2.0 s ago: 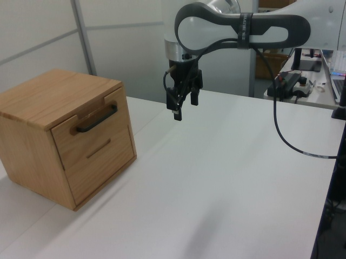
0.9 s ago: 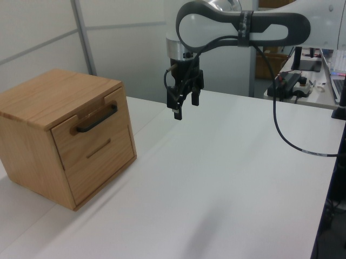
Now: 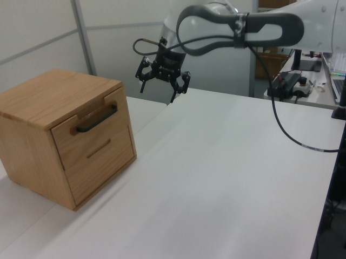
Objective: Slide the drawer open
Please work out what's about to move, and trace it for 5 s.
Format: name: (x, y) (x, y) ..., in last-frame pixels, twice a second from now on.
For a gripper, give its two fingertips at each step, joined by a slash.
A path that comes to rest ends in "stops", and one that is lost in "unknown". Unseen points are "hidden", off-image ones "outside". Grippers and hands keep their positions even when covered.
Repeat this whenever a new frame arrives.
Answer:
wooden drawer with black handle: (90, 126) (90, 126) (90, 126) (90, 126) (90, 126) (90, 126) (90, 127) (97, 131) (105, 135) (111, 137) (115, 138)
gripper: (171, 101)/(143, 92) (154, 115)/(132, 100) (132, 123)/(112, 107) (124, 124)/(107, 108) (117, 121)/(104, 109) (113, 118)/(109, 114) (113, 117)/(110, 114) (123, 120)/(120, 117) (139, 124)/(136, 121) (155, 128)/(151, 125) (162, 130)/(158, 127)

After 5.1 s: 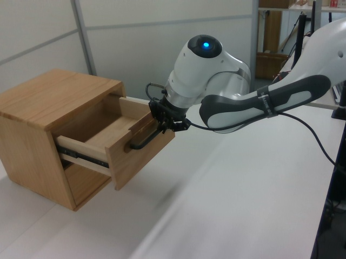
gripper: (164, 131)/(160, 128) (171, 132)/(167, 129) (176, 134)/(167, 128) (184, 136)/(160, 123) (187, 134)/(158, 126) (197, 117)/(170, 123) (206, 113)/(190, 128) (208, 110)/(194, 126) stops

